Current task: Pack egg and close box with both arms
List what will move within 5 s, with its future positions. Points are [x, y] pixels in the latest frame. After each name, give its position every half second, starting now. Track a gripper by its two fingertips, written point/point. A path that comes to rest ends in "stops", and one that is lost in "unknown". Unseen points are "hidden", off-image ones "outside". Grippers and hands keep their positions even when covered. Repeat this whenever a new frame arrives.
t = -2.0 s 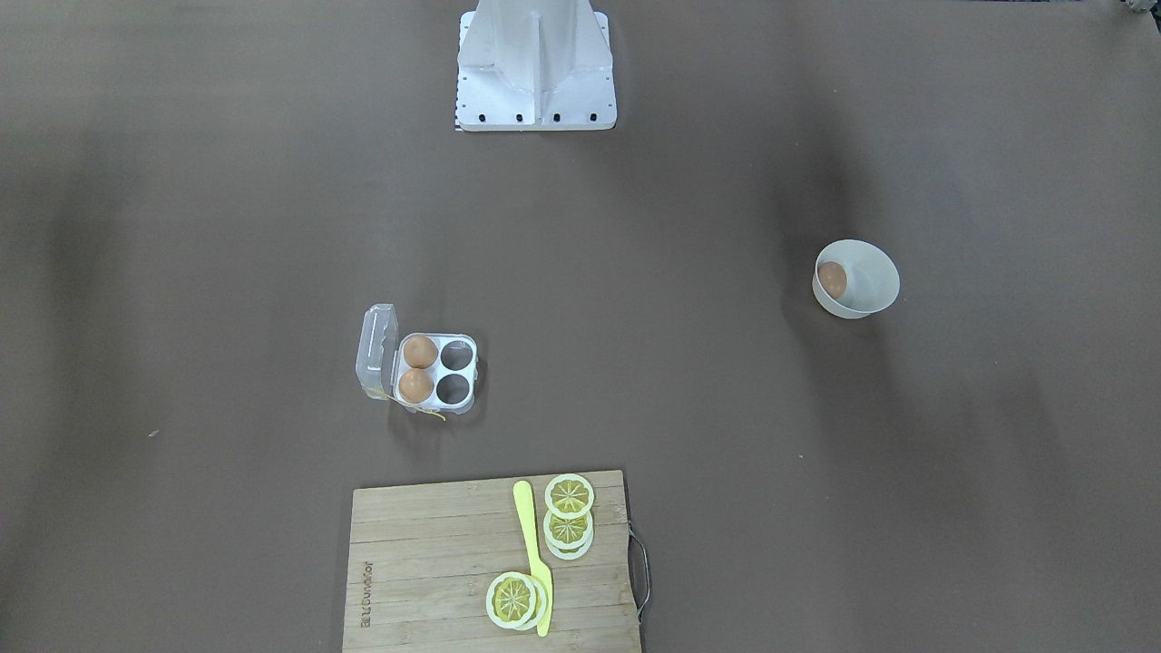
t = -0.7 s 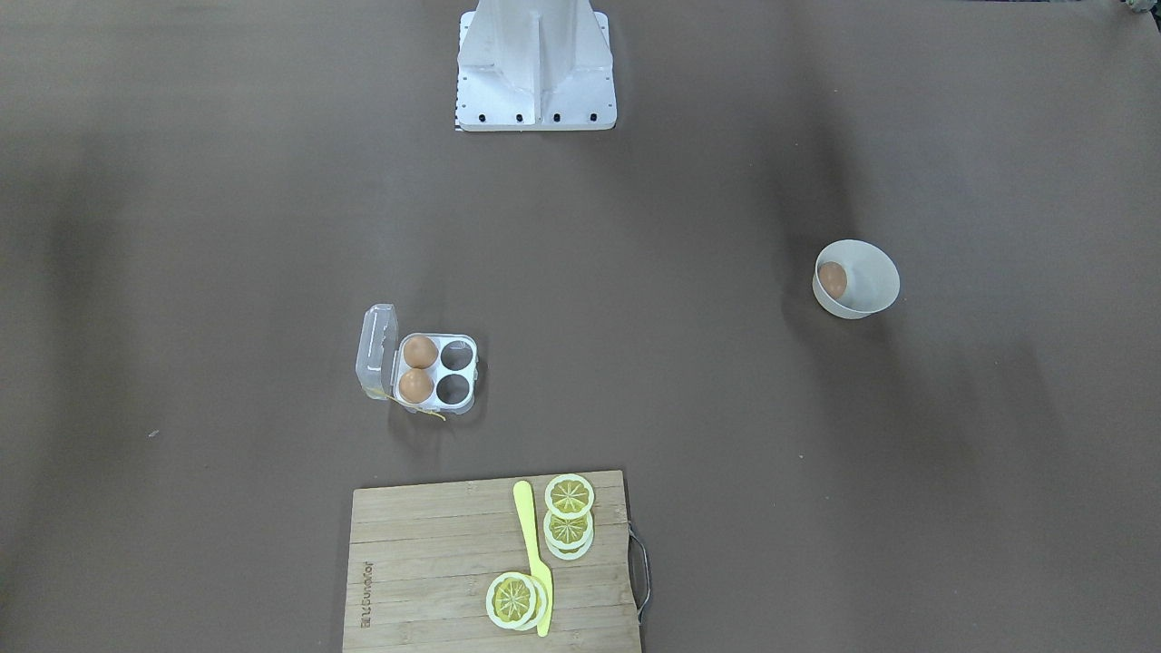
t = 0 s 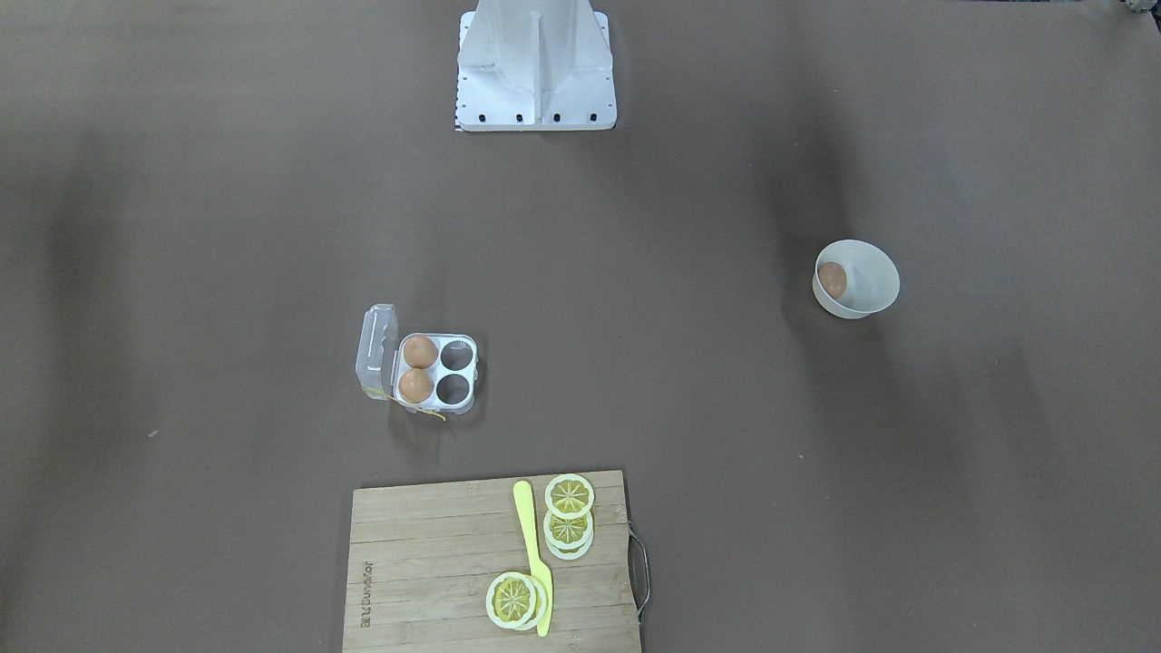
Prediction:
robot's left gripper: outside outside outside/[1148, 196] [1101, 220]/[1041, 219] [983, 255]/[930, 249] [913, 268]/[868, 262] [880, 278]/[839, 272] [869, 283]/[832, 277] [864, 282]/[827, 277] stops

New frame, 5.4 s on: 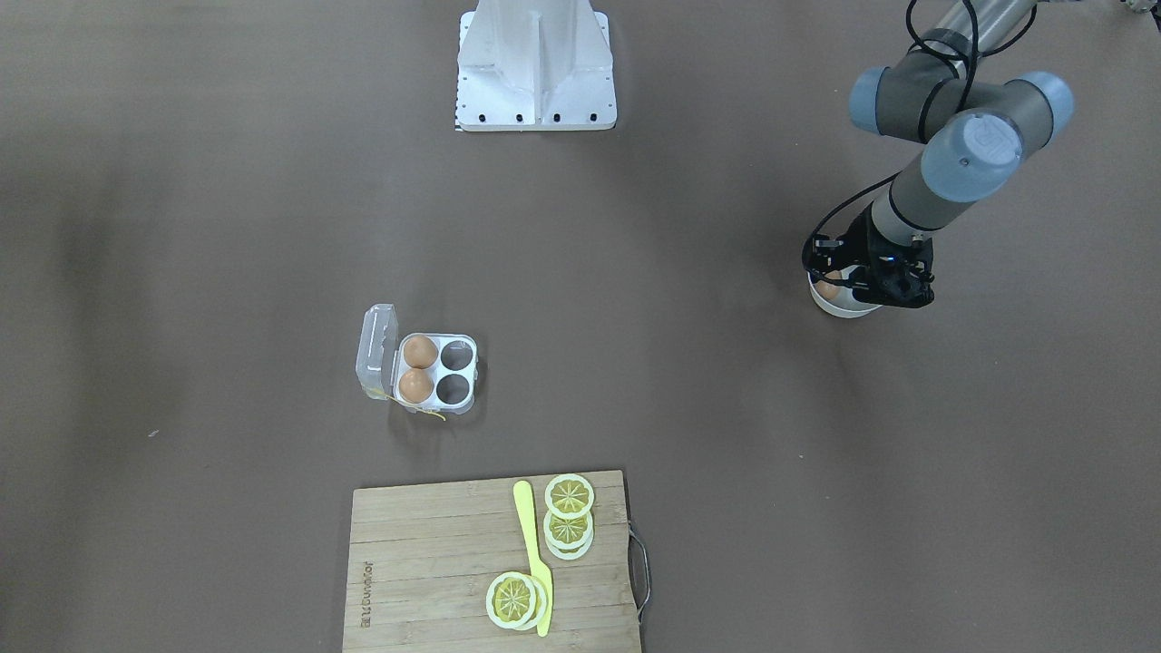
brown egg: [829, 283] [828, 277] [827, 270] [822, 261] [743, 290] [618, 343] [530, 362] [490, 352] [468, 353] [454, 354] [454, 354]
robot's left gripper: [847, 283]/[813, 278] [843, 283]/[816, 279] [844, 270]/[817, 266] [859, 254]/[829, 249] [773, 271]/[740, 261] [635, 348]/[604, 331] [545, 366]/[514, 350] [505, 356]/[475, 339] [478, 355]/[450, 340] [466, 356]/[439, 342] [462, 349]/[435, 334]

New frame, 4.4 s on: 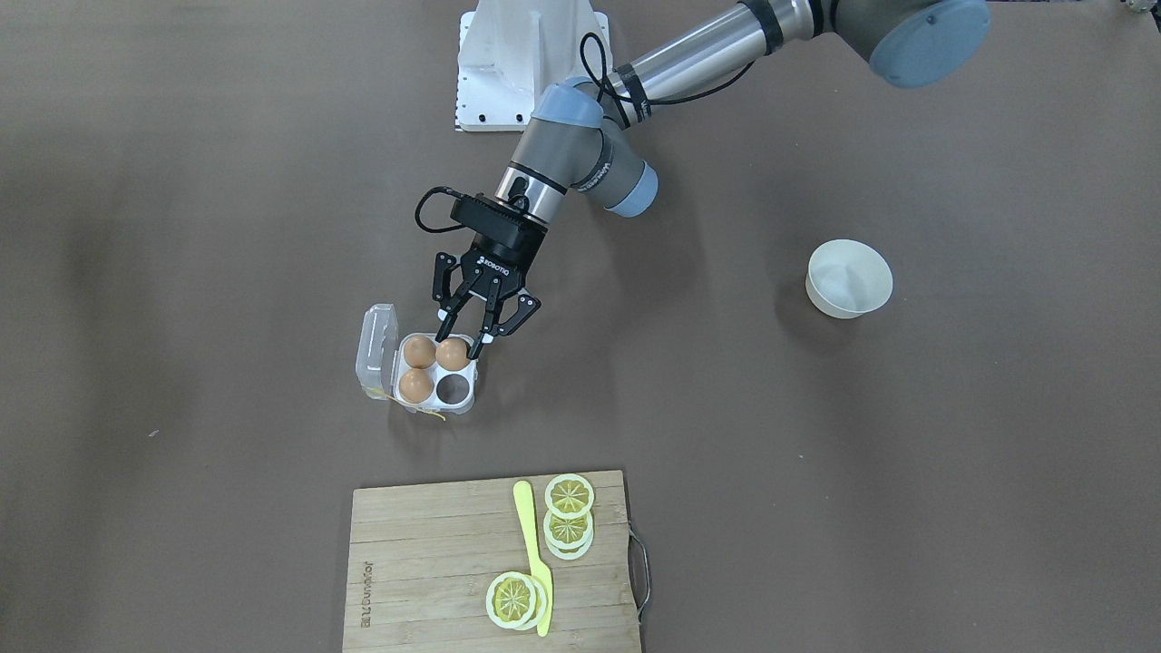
robot's left gripper: [467, 358]/[439, 343] [463, 351]/[436, 336] [458, 342]/[431, 326] [471, 337]/[417, 304] [474, 345]/[413, 303] [552, 361]/[543, 356] [803, 325]/[803, 325] [1022, 263]/[1022, 263] [1073, 244]/[1073, 244] [1088, 237]/[1088, 237] [1102, 231]/[1102, 231]
robot's right gripper: outside outside outside outside outside [87, 308]/[0, 323] [230, 325]/[171, 333] [290, 336]/[290, 336] [332, 352]/[332, 352] [361, 347]/[361, 347] [402, 337]/[402, 337]

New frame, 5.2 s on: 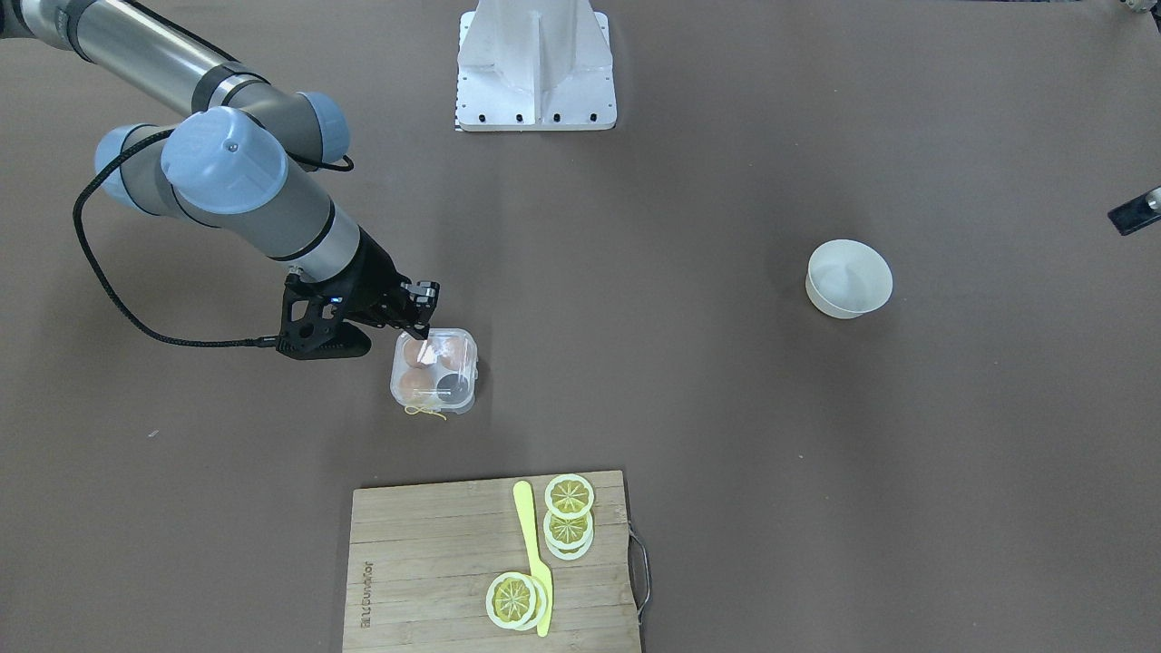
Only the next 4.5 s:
robot's left gripper: [1114, 225]/[1114, 225] [1139, 225]/[1139, 225] outside outside outside outside outside stops
robot's right gripper: [412, 336]/[412, 336] [339, 351]/[339, 351] [118, 370]/[118, 370] outside outside outside outside outside outside outside

